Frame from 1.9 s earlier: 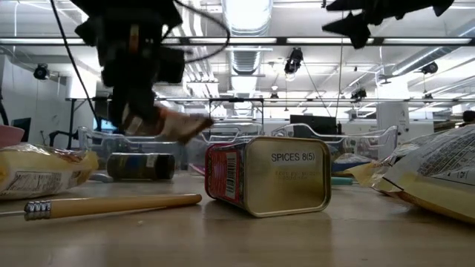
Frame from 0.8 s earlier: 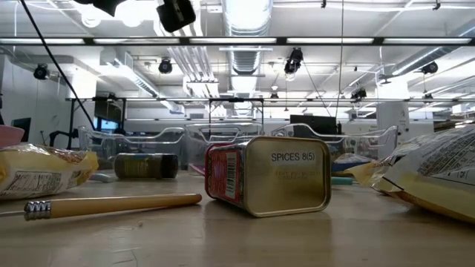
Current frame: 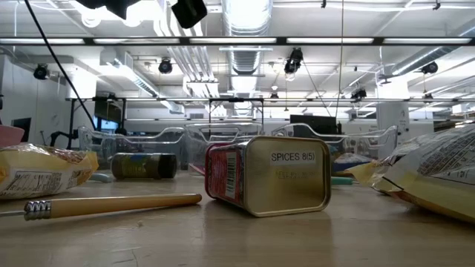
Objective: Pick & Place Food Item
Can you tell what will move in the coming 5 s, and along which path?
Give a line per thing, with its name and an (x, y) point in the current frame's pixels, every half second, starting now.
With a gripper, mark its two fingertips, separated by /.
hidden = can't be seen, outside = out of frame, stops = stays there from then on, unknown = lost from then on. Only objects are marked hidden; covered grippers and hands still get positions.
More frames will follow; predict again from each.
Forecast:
brown snack packet: hidden hidden hidden hidden hidden hidden hidden (239, 61) (241, 100) (242, 126) (245, 144)
robot's left gripper: outside outside outside outside outside outside outside (194, 3)/outside (193, 6)/outside (191, 12)/outside (191, 12)/outside
robot's right gripper: outside outside outside outside outside outside outside (241, 51)/(241, 51) (239, 87)/(239, 87) (235, 112)/(235, 112) (240, 128)/(240, 128)

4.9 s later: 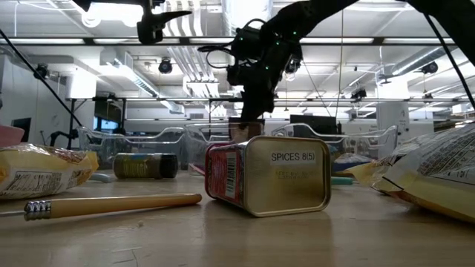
robot's left gripper: (191, 12)/outside (191, 12)/outside (191, 12)/outside (191, 12)/outside (191, 13)/outside (197, 31)/outside (226, 24)/outside (242, 13)/outside (252, 26)/outside stops
robot's right gripper: (240, 127)/(240, 128) (238, 127)/(238, 127) (238, 126)/(239, 128) (240, 119)/(244, 126) (261, 91)/(267, 100) (318, 67)/(326, 80) (397, 70)/(405, 87) (466, 95)/(470, 108) outside outside outside

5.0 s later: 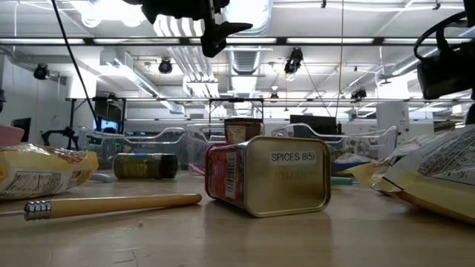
orange spice bottle with black cap: hidden hidden hidden (419, 129) (368, 71) (328, 44) (293, 28) (260, 14) (259, 8) (256, 4) (256, 4)
robot's left gripper: (251, 24)/outside (251, 24)/outside (251, 25)/outside (249, 22)/outside (252, 16)/outside (251, 21)/outside (251, 27)/outside (246, 14)/outside (248, 17)/outside (250, 14)/outside (248, 7)/outside
robot's right gripper: outside outside outside (474, 155)/(471, 161) (385, 70)/(385, 84) (326, 35)/(327, 50) (299, 21)/(300, 37) (267, 15)/(268, 32) (264, 8)/(266, 25) (261, 0)/(262, 18) (261, 1)/(262, 19)

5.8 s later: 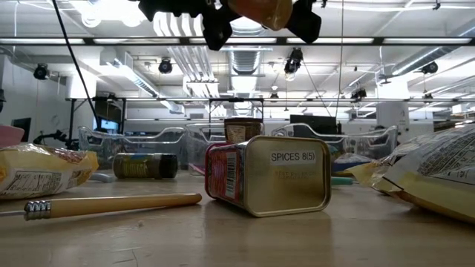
orange spice bottle with black cap: (256, 5) (254, 5) (249, 13) (236, 37) (219, 66) (209, 94) (209, 113) (211, 133) (215, 146) stops
robot's left gripper: (248, 8)/outside (246, 11)/outside (241, 16)/outside (231, 46)/(232, 24) (210, 61)/(216, 47) (205, 93)/(212, 84) (209, 107)/(214, 101) (210, 124)/(216, 120) (213, 137)/(220, 134) (213, 141)/(220, 138) (204, 145)/(214, 141)
robot's right gripper: outside/(264, 26) outside/(269, 32) (273, 0)/(280, 38) (307, 5)/(316, 35) (315, 20)/(324, 45) (331, 25)/(340, 49) (346, 34)/(357, 58) stops

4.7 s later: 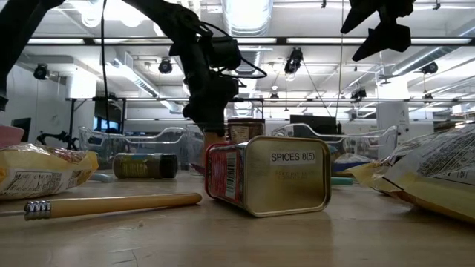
grey-blue plastic utensil: (74, 178) (74, 178) (74, 178) (74, 178) (74, 178) (74, 178) (74, 178) (74, 178) (74, 178) (75, 178) (87, 170)
robot's left gripper: (213, 141)/(220, 138) (203, 144)/(214, 140) (205, 128)/(217, 122) (210, 96)/(217, 87) (166, 95)/(161, 86) (102, 126)/(93, 121) (81, 152)/(70, 150) (88, 165)/(84, 164) (83, 188)/(75, 193) (86, 188)/(83, 189) (105, 174)/(103, 174)

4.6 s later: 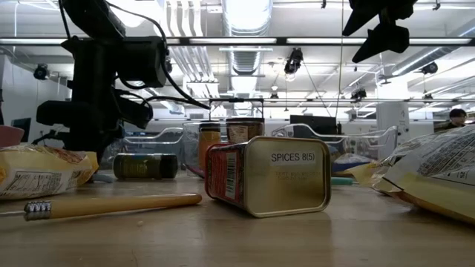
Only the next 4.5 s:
grey-blue plastic utensil: (75, 178) (90, 168) (105, 137) (121, 110) (133, 106) (140, 114) (147, 122) (142, 140) (132, 149) (127, 158)
robot's left gripper: (86, 188)/(83, 189) (110, 170)/(108, 170) (127, 142)/(125, 141) (149, 101)/(149, 100) (160, 85)/(161, 85) (159, 92)/(159, 92) (165, 119)/(166, 119) (162, 135)/(162, 134) (156, 149)/(157, 148) (147, 164)/(147, 163)

